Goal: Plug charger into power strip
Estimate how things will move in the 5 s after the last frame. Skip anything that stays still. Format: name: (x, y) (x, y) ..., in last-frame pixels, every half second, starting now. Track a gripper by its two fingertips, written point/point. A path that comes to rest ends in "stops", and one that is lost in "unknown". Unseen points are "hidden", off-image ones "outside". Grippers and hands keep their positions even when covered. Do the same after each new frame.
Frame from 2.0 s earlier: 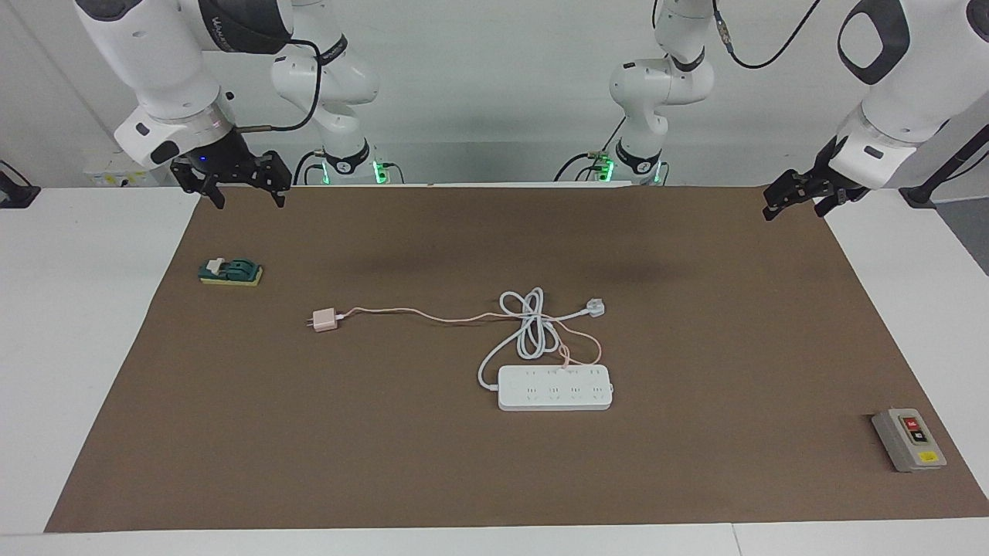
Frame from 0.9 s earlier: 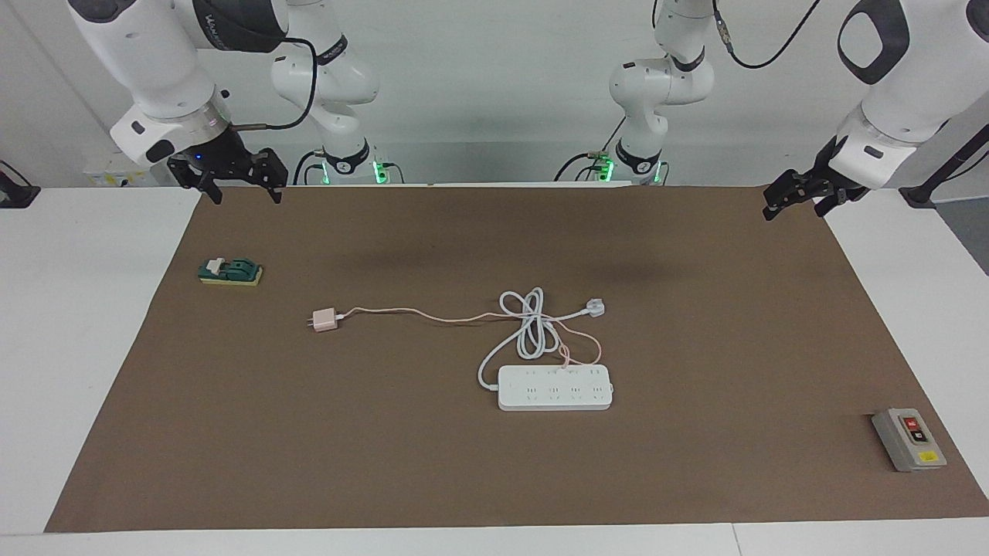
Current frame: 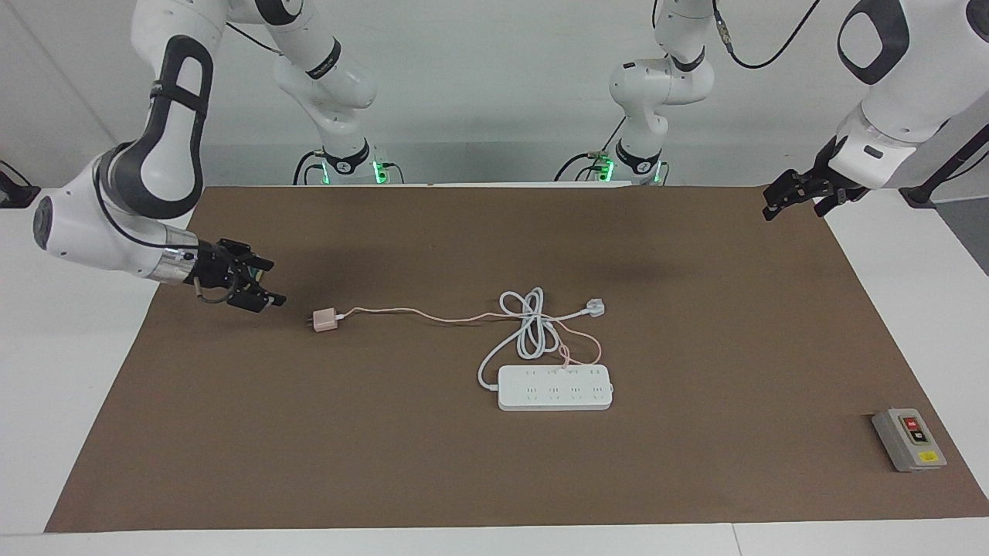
pink charger with cable: (323, 320) (323, 320) (325, 318) (326, 315) (326, 313) (326, 310) (352, 317) (423, 314) (517, 304) (559, 296) (562, 296)
robot's left gripper: (770, 215)/(818, 212) (768, 216)/(816, 212) (762, 229)/(808, 227) (745, 249)/(784, 250) (726, 261)/(754, 269) (700, 274)/(719, 284) (679, 280)/(689, 296) (660, 283)/(661, 300) (620, 291)/(619, 314) (617, 297)/(615, 322) (601, 294)/(595, 320)
robot's right gripper: (272, 269)/(284, 301) (303, 293)/(307, 329) (319, 293)/(323, 329) (320, 292)/(326, 326) (326, 296)/(329, 329) (330, 303)/(331, 325) (341, 310)/(342, 327) (423, 307)/(424, 328) (529, 295)/(529, 317) (559, 291)/(560, 312) (559, 291)/(561, 312)

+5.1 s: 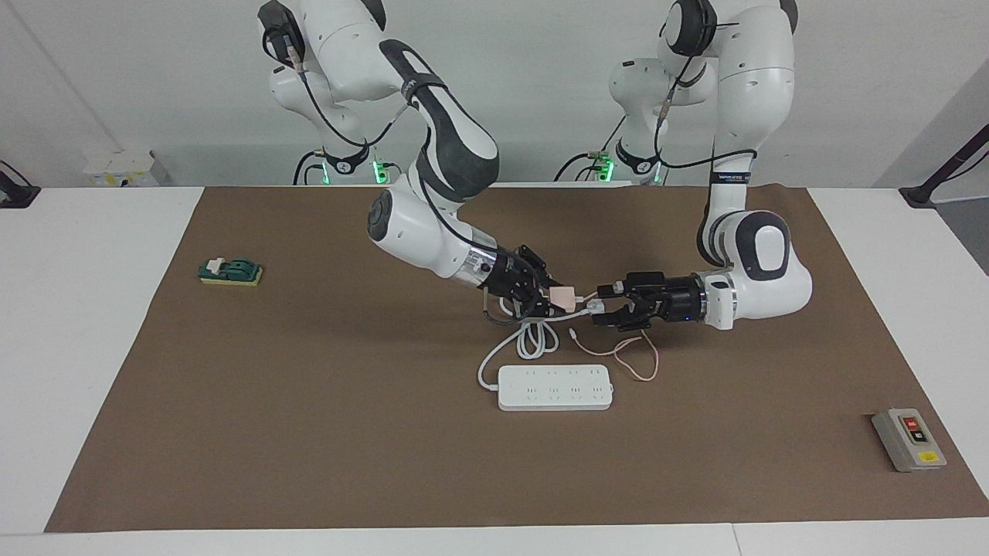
pink charger with cable: (562, 297) (565, 294) (566, 293) (566, 294) (566, 295) (570, 296) (601, 303) (646, 314) (662, 334) (667, 360) (637, 368)
robot's left gripper: (595, 293)/(590, 318) (586, 290)/(578, 313) (571, 282)/(563, 306) (570, 278)/(562, 299) (564, 285)/(560, 297) (563, 290)/(560, 297) (587, 291)/(586, 299) (642, 306)/(647, 315) (660, 331)/(669, 340) (664, 352)/(676, 364) (631, 367)/(641, 380)
robot's right gripper: (560, 288)/(562, 309) (562, 286)/(564, 308) (562, 286)/(564, 308) (562, 286)/(564, 308) (562, 286)/(565, 308) (562, 287)/(565, 308) (555, 276)/(559, 319) (497, 274)/(499, 319) (405, 248)/(423, 281) (326, 252)/(373, 260) (252, 233)/(306, 231)

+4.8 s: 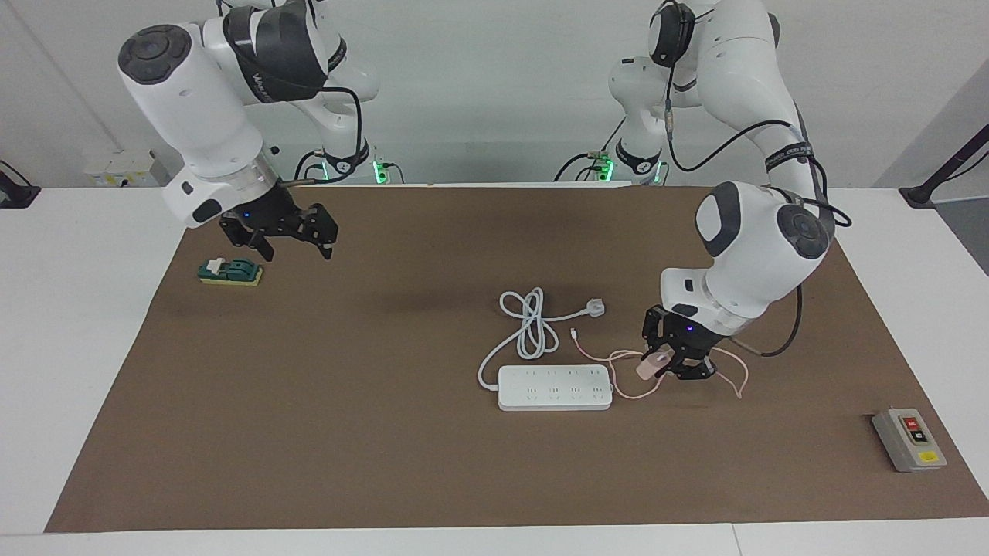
pink charger with cable: (652, 365) (622, 370) (610, 368) (607, 371) (603, 369) (602, 368) (601, 367) (599, 364) stops
robot's left gripper: (649, 360)/(660, 372) (620, 368)/(629, 380) (609, 365)/(617, 378) (610, 370)/(617, 382) (600, 367)/(606, 379) (605, 367)/(610, 379) (604, 365)/(609, 377) (602, 363)/(607, 374) stops
robot's right gripper: (274, 256)/(327, 255) (243, 215)/(299, 212) (238, 215)/(294, 212) stops

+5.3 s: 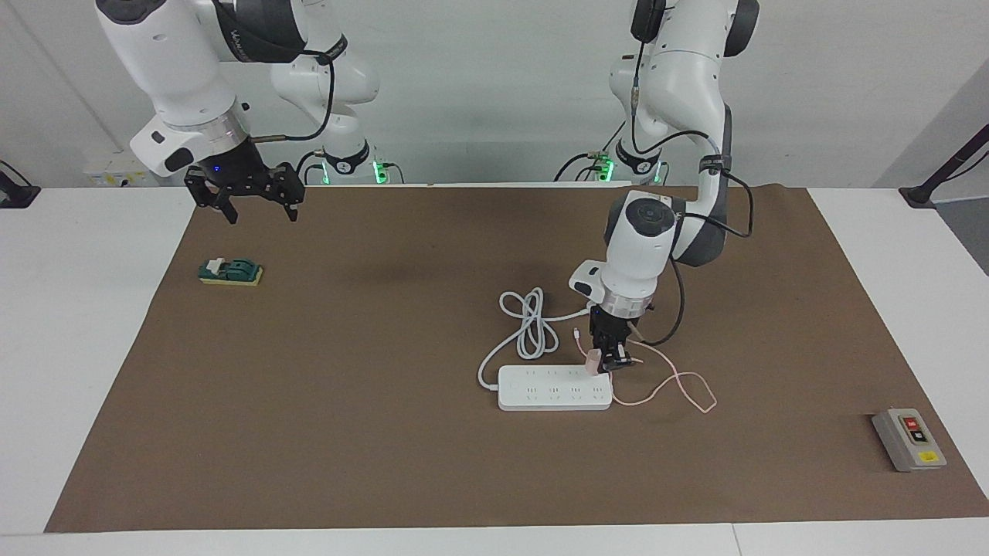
robot's left gripper: (597, 359)/(603, 371) (597, 359)/(602, 371) (598, 359)/(603, 371) (598, 360)/(603, 372) (598, 362)/(602, 374) (598, 363)/(601, 376) (598, 365)/(601, 378) (596, 366)/(599, 380) (597, 361)/(606, 402) (627, 340)/(652, 381) (705, 297)/(754, 332)

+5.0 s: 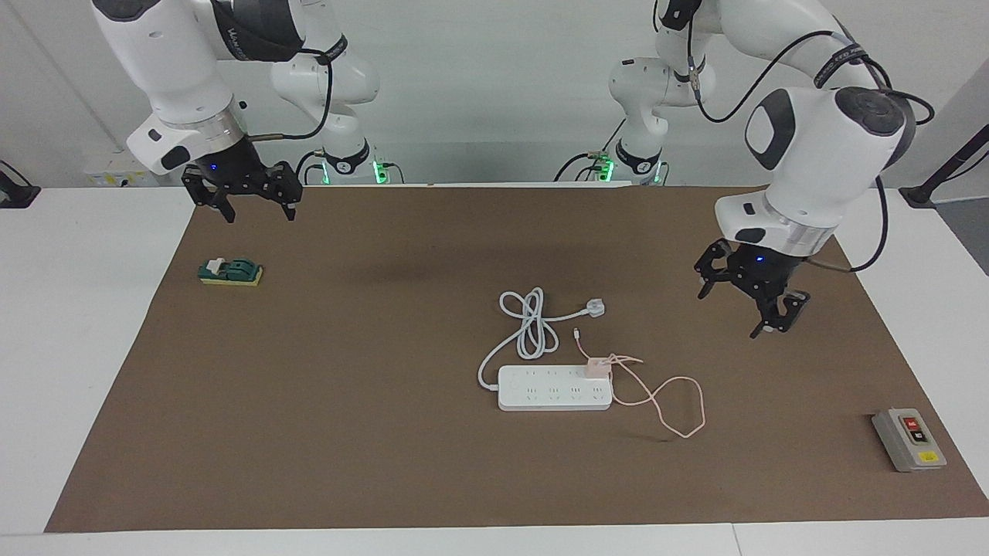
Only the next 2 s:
robot's left gripper: (699, 300)/(746, 335) (741, 271)/(797, 293) (761, 253)/(817, 261) (765, 230)/(816, 233) (771, 233)/(823, 231)

